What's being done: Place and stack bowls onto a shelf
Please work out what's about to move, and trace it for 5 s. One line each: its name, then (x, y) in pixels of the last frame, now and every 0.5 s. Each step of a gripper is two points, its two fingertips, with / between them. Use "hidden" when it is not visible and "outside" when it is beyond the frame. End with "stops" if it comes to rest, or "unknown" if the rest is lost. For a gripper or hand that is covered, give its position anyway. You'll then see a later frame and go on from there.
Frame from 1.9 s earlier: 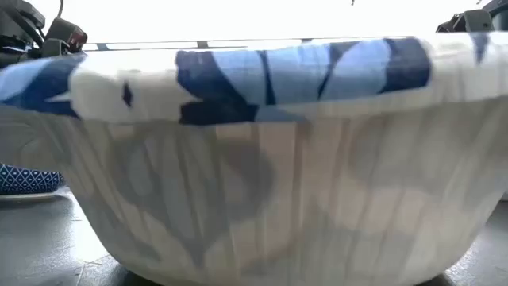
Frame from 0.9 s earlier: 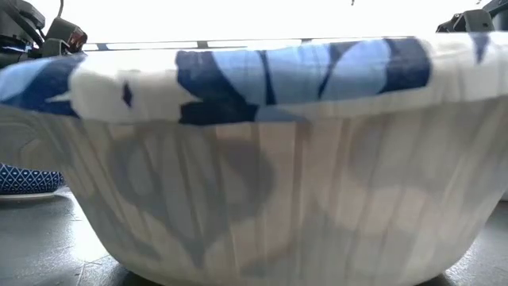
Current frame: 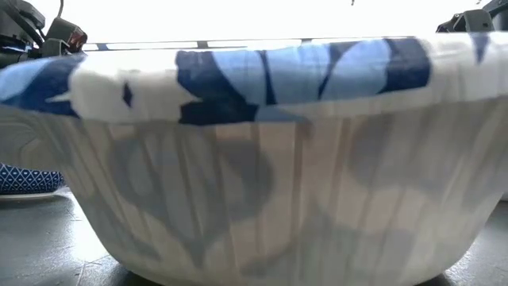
right gripper: (413, 68)/(421, 73) (413, 68)/(421, 73) (413, 68)/(421, 73) (413, 68)/(421, 73) (412, 73)/(421, 79) (410, 82)/(421, 88) (408, 90)/(420, 96) (407, 92)/(419, 98) (406, 92)/(418, 98) (405, 79)/(417, 86) (386, 50)/(396, 55)

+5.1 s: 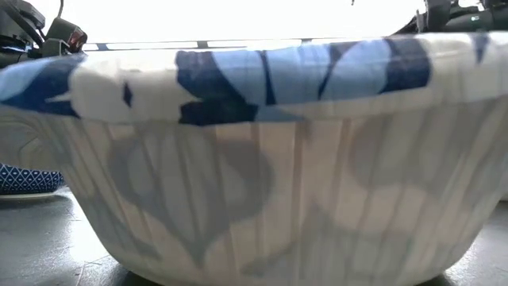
left gripper: (119, 83)/(111, 91) (119, 83)/(111, 91) (119, 82)/(111, 90) (120, 76)/(113, 82) (121, 70)/(114, 75) (122, 64)/(117, 67) (122, 62)/(118, 65) (122, 62)/(118, 65) (125, 58)/(120, 62) (129, 53)/(125, 56) (133, 47)/(130, 51)

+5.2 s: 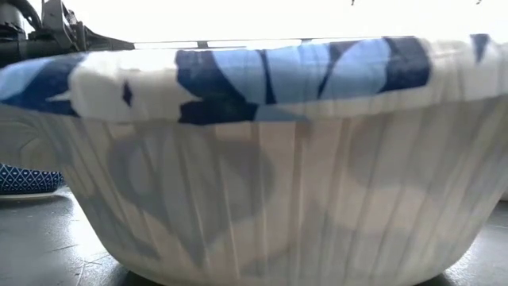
dark striped bowl: hidden hidden (281, 54) (269, 53) (249, 52) (229, 50) (214, 45) (216, 42) (218, 40) (213, 36) (212, 33)
left gripper: (134, 45)/(132, 48) (139, 46)/(136, 51) (144, 48)/(141, 53) (158, 43)/(154, 47) (178, 32)/(172, 35) (198, 21)/(190, 24) (218, 29)/(208, 41) (222, 34)/(212, 45) (222, 31)/(212, 43) (222, 30)/(215, 40) (222, 25)/(216, 35)
right gripper: outside outside (292, 52)/(300, 60) (279, 49)/(286, 57) (256, 44)/(263, 53) (233, 38)/(240, 48) (221, 35)/(227, 45) (223, 33)/(228, 42) (224, 31)/(229, 41) (221, 24)/(226, 33) (220, 18)/(225, 28)

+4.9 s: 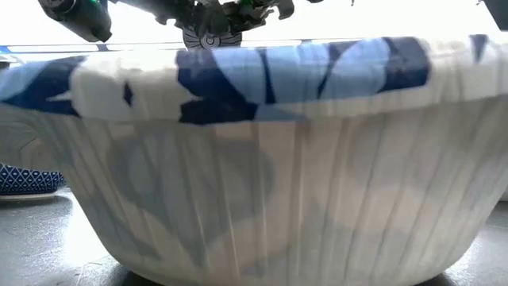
dark striped bowl: (212, 33) (211, 33) (208, 35) (208, 37) (208, 29) (207, 38) (202, 54) hidden hidden hidden hidden
left gripper: (222, 25)/(216, 35) (222, 25)/(216, 35) (222, 30)/(216, 37) (222, 34)/(216, 41) (222, 21)/(215, 28) (220, 31)/(212, 39) (216, 51)/(208, 57) (206, 74)/(198, 78) (186, 89)/(178, 91) (165, 99)/(157, 101) (136, 113)/(129, 114)
right gripper: (220, 18)/(225, 28) (220, 18)/(225, 28) (221, 20)/(235, 34) (228, 26)/(247, 40) (226, 16)/(245, 30) (226, 29)/(244, 40) (236, 60)/(255, 66) (244, 72)/(264, 77) (249, 78)/(268, 83) (252, 79)/(271, 84) (262, 86)/(281, 89)

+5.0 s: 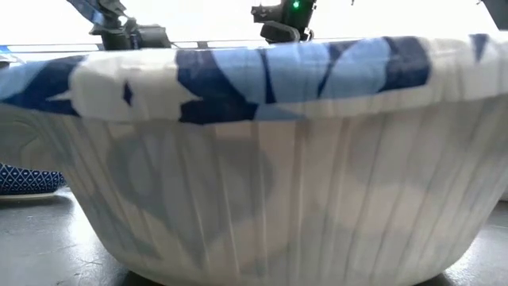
left gripper: (136, 113)/(129, 114) (110, 121)/(102, 122) (105, 130)/(97, 132) (105, 137)/(97, 138) (105, 137)/(97, 138) (107, 136)/(96, 137) (110, 135)/(95, 136) (113, 133)/(94, 135) (119, 129)/(99, 130) (125, 124)/(104, 126) (131, 119)/(110, 121)

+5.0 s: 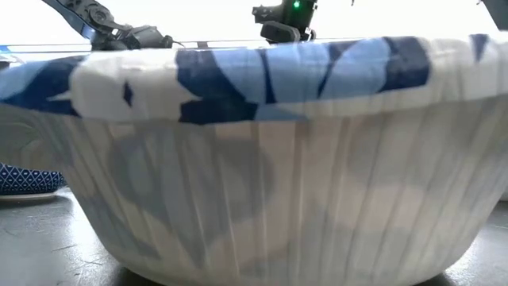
left gripper: (131, 119)/(110, 121) (156, 101)/(136, 105) (165, 101)/(145, 104) (163, 110)/(143, 111) (163, 110)/(143, 111) (164, 102)/(144, 105) (157, 94)/(138, 98) (130, 102)/(111, 105) (127, 113)/(108, 115) (127, 119)/(108, 121) (126, 114)/(107, 116)
right gripper: (262, 86)/(281, 89) (276, 89)/(296, 92) (285, 91)/(306, 93) (291, 92)/(311, 94) (292, 95)/(313, 97) (298, 100)/(319, 102) (300, 95)/(321, 97) (300, 95)/(321, 97) (300, 95)/(321, 97) (305, 104)/(325, 106) (306, 101)/(327, 102)

